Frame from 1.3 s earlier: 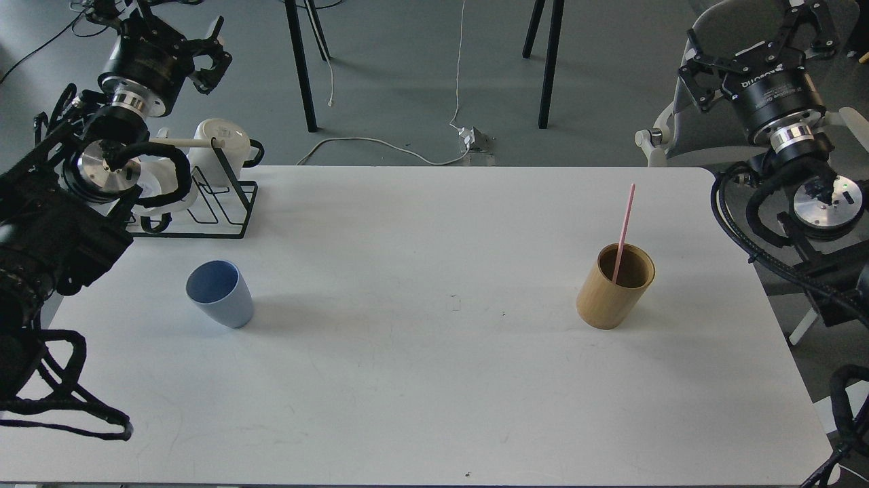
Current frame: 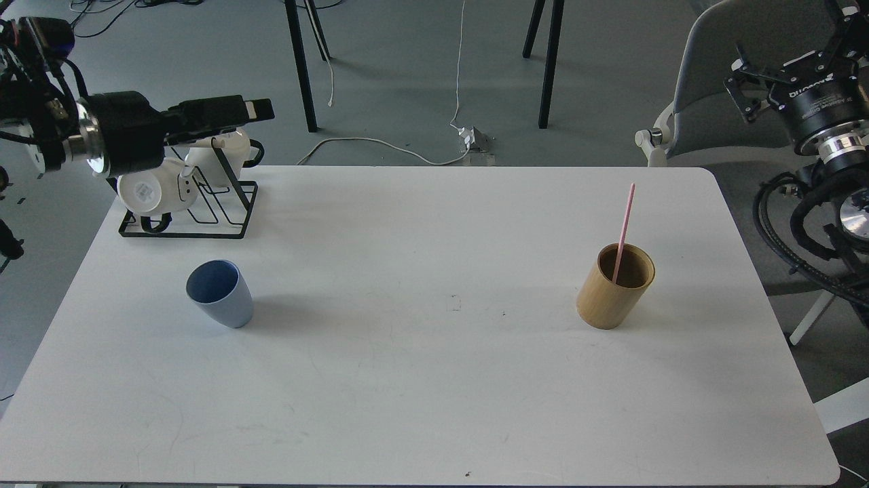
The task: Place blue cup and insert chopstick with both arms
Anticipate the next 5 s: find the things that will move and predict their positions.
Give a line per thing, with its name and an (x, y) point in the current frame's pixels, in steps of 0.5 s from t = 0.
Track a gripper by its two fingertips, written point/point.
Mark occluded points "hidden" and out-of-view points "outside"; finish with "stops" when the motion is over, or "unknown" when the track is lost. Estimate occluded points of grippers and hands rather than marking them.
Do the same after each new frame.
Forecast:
blue cup: (220, 293) (220, 293) (220, 293) (220, 293) (293, 261) (408, 265) (477, 321) (466, 325) stops
robot's left gripper: (264, 121)/(227, 131) (236, 249)/(197, 236) (203, 277)/(163, 264) (202, 282)/(197, 280) (255, 245)/(254, 245) (442, 253)/(440, 252) (460, 303)/(458, 300) (463, 307)/(441, 273) (416, 82)/(393, 121) outside/(235, 41) (165, 26)/(227, 70)
robot's right gripper: outside/(744, 37) outside/(747, 38) outside/(747, 37) outside/(752, 35) outside/(764, 32) outside outside outside/(822, 10) outside/(783, 33) (670, 56)/(685, 96) (611, 193)/(643, 190)

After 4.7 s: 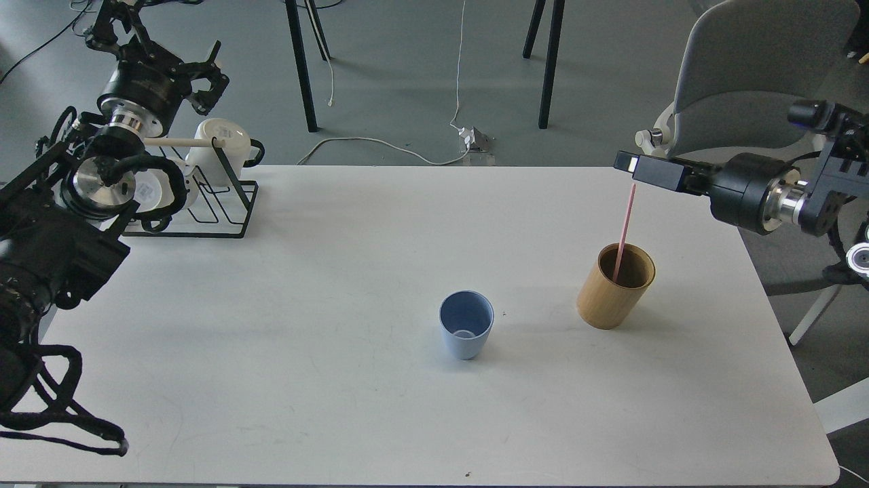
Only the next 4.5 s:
pink chopstick: (621, 249) (625, 241) (632, 231) (638, 220) (593, 220) (529, 240) (466, 261) (463, 286) (470, 287) (470, 287)
robot's left gripper: (161, 9)/(223, 56) (164, 26)/(226, 70) (161, 27)/(223, 70) (147, 21)/(211, 64) (136, 19)/(201, 62) (134, 20)/(200, 63) (134, 23)/(200, 65) (135, 23)/(200, 65) (131, 22)/(197, 64) (150, 28)/(213, 71)
robot's right gripper: (619, 154)/(650, 161) (615, 205)/(642, 203) (611, 225)/(616, 225) (635, 195)/(635, 195) (616, 51)/(616, 51) (463, 194)/(463, 194) (456, 233)/(458, 232) (451, 251)/(471, 244) (505, 82)/(542, 102) outside/(669, 14)

